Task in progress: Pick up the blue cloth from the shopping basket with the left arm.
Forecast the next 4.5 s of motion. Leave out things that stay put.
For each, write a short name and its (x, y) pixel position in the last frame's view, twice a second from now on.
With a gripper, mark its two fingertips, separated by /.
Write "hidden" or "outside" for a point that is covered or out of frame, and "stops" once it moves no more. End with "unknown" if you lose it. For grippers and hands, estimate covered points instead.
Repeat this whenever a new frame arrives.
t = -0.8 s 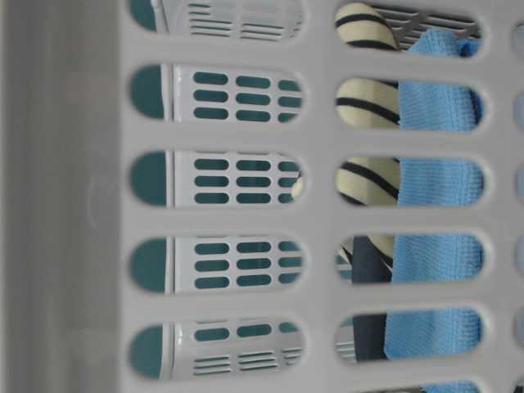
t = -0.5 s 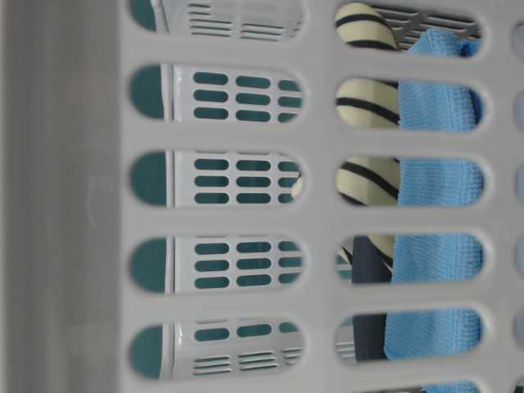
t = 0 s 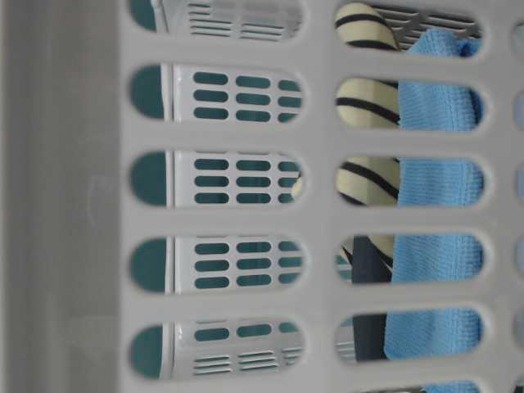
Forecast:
blue cloth: (436, 218) (436, 218) (436, 218) (372, 217) (292, 215) hidden hidden hidden hidden hidden
robot gripper: outside (184, 287)/(189, 311) (368, 236)/(392, 258) (359, 222)/(378, 240) (301, 218)/(307, 231) outside outside outside outside outside

